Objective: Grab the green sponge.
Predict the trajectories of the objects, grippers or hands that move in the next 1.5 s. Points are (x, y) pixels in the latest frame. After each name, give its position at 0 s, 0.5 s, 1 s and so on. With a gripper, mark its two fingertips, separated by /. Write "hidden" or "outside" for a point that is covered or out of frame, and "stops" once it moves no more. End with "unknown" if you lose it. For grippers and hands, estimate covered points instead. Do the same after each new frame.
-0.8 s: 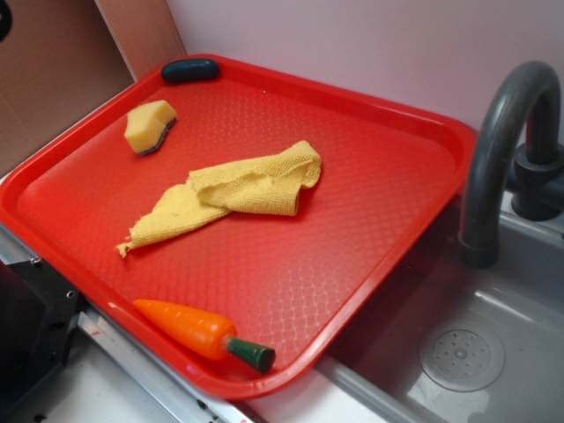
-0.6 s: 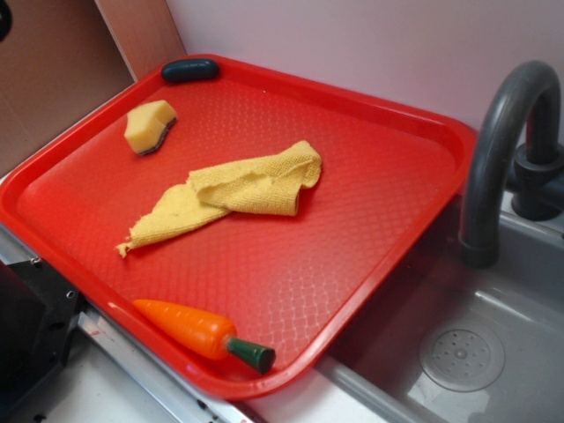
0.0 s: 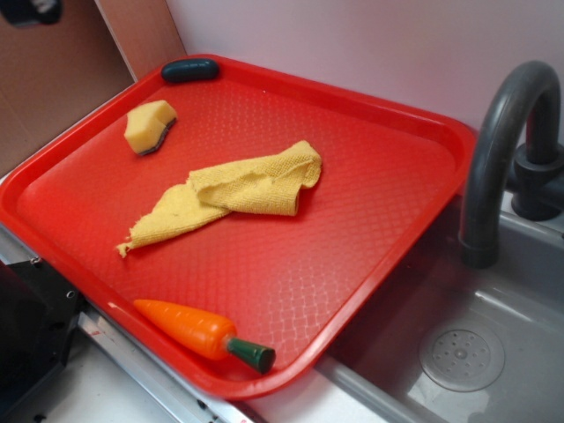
robot's right gripper: outside/(48, 21) (28, 64)/(98, 44) (82, 97)/(143, 79) (123, 117)/(177, 104)

